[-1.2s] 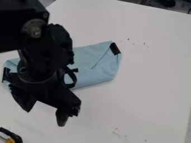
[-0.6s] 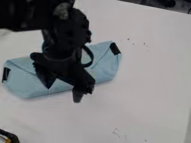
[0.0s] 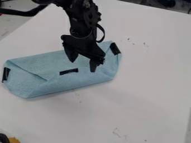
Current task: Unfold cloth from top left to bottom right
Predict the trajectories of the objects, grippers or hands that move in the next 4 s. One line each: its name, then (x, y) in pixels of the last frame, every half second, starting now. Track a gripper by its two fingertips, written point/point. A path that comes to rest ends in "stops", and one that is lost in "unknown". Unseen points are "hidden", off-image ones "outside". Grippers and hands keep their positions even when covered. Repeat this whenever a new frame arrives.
light blue cloth with black tape: (62, 71) (62, 71) (62, 71) (62, 71) (62, 70) (60, 70) (59, 74) (59, 79) (60, 85)
black robot gripper: (73, 62)/(93, 72) (64, 62)/(83, 72) (62, 66)/(80, 76) (61, 68)/(78, 78) (63, 69)/(78, 78) (71, 72)/(77, 76) (75, 81)/(85, 85) (78, 91)/(95, 97) (81, 102)/(105, 109)

